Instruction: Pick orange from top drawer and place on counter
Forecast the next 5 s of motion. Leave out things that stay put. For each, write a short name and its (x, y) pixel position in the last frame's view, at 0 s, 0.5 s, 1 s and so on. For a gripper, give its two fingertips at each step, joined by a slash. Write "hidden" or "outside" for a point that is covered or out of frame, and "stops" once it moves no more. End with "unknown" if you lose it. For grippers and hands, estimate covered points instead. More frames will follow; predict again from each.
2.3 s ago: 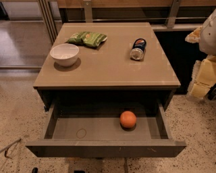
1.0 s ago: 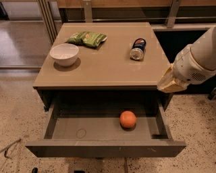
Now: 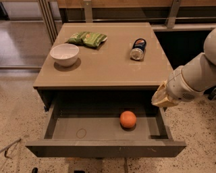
orange: (128, 119) (128, 119) (128, 119) (128, 119) (128, 119) (126, 119) (126, 117) (127, 115) (128, 116) (127, 119) (128, 121)
gray drawer: (106, 127) (106, 127) (106, 127) (106, 127) (106, 127) (106, 130) stops
robot gripper: (152, 100)/(153, 103) (146, 107)/(147, 110) (140, 114)/(141, 117) (134, 120)/(135, 123) (130, 120)/(130, 126) (132, 106)/(133, 138) (132, 101)/(132, 141) (129, 102)/(127, 139) (126, 106)/(124, 136) (124, 111)/(123, 131) (124, 115)/(124, 131)

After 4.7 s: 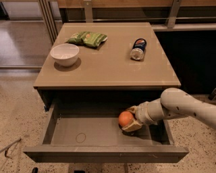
orange: (127, 119) (127, 119) (124, 114) (124, 109) (125, 89) (124, 86) (121, 80) (119, 73) (117, 70) stops
robot gripper: (124, 112)/(123, 129) (123, 113)/(123, 130) (120, 106)/(120, 126) (120, 101)/(120, 120) (122, 80)/(122, 101) (120, 77)/(120, 98) (117, 71)/(116, 92) (116, 65)/(114, 84) (114, 62)/(112, 81) stops

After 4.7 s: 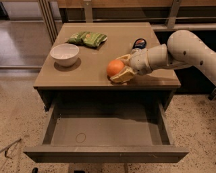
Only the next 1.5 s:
robot gripper: (114, 61)/(111, 79) (114, 61)/(111, 79) (118, 56)/(114, 85) (122, 51)/(116, 90)

